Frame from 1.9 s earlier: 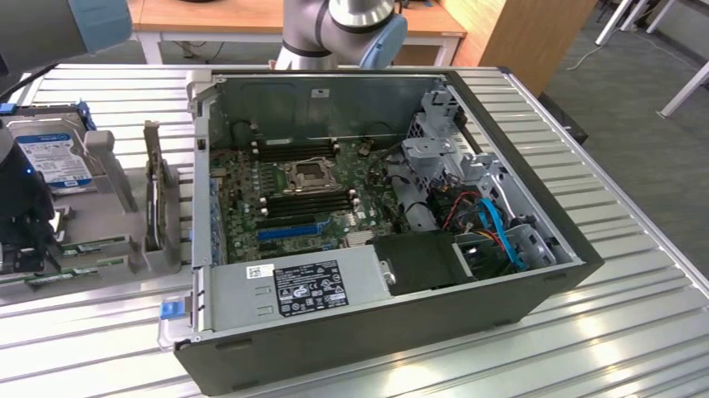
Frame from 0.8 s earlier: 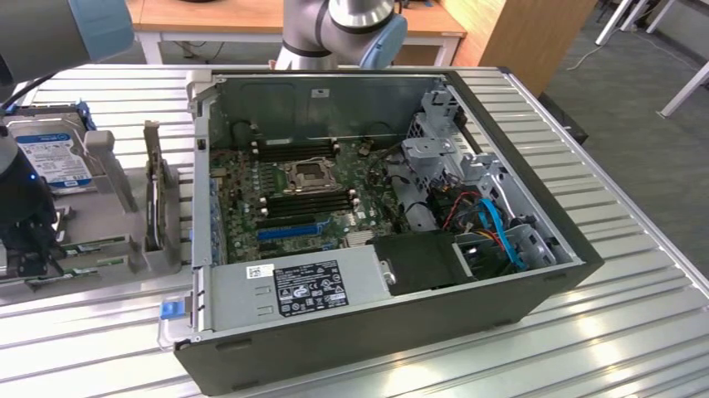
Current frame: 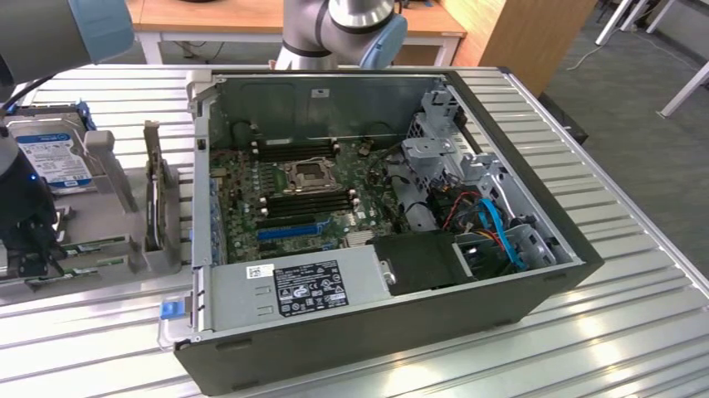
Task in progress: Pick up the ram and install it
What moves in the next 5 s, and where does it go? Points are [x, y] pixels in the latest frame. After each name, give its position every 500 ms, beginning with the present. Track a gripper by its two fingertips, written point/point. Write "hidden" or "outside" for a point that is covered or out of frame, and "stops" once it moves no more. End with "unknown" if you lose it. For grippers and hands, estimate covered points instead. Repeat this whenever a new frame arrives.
gripper: [57, 259]/[54, 274] [58, 260]/[55, 275] [59, 261]/[55, 276] [59, 261]/[56, 276] [62, 261]/[59, 276] [67, 261]/[64, 276] [72, 261]/[69, 276] [76, 261]/[74, 275] stops

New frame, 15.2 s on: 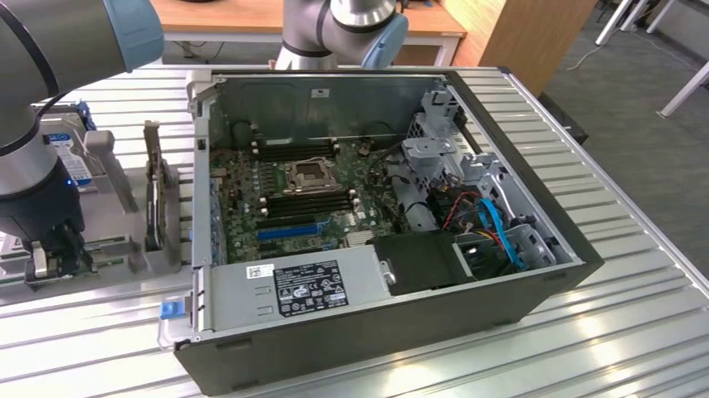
green RAM stick: [63, 274] [63, 274] [63, 274] [63, 274] [63, 274] [63, 274] [62, 272] [60, 269] [59, 266] [56, 262] [54, 259]
gripper: [82, 267]/[82, 268] [82, 267]/[82, 268] [82, 267]/[82, 268] [82, 267]/[82, 268] [82, 267]/[82, 268] [82, 267]/[82, 268] [81, 265]/[81, 266] [80, 263]/[79, 264] [78, 260]/[78, 260] [77, 256]/[76, 257] [75, 251]/[74, 252]

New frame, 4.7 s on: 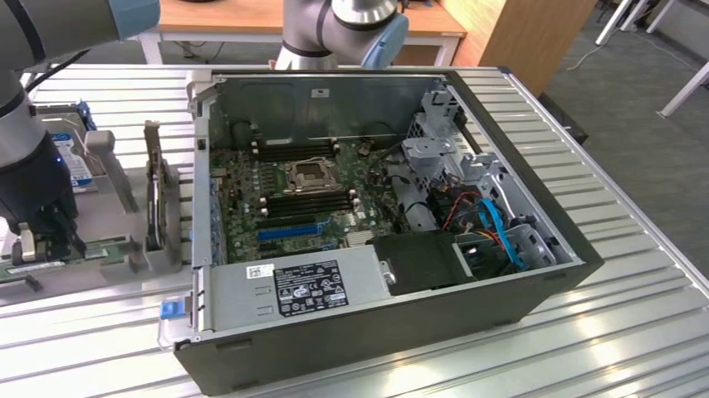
green RAM stick: [55, 261] [54, 257] [52, 253] [50, 249] [47, 244] [45, 239] [42, 234] [40, 230] [37, 224] [34, 219] [32, 213]
gripper: [76, 254]/[76, 255] [74, 250]/[74, 251] [72, 245]/[72, 246] [70, 241]/[70, 242] [67, 236]/[67, 237] [65, 231]/[65, 232] [62, 226]/[62, 227] [60, 221]/[59, 222] [57, 216]/[56, 217] [54, 210]/[53, 211] [50, 204]/[50, 205]

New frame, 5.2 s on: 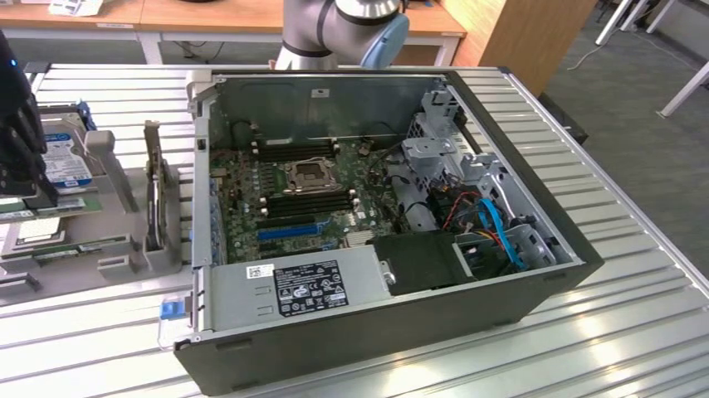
green RAM stick: [31, 211] [28, 206] [25, 200] [23, 195] [20, 189] [18, 183] [16, 177] [13, 171] stops
gripper: [49, 201]/[49, 203] [46, 196]/[46, 197] [44, 190]/[43, 191] [40, 184]/[40, 185] [37, 178]/[37, 179] [34, 172]/[34, 173] [31, 166]/[30, 168] [28, 161]/[27, 162] [25, 156]/[24, 158] stops

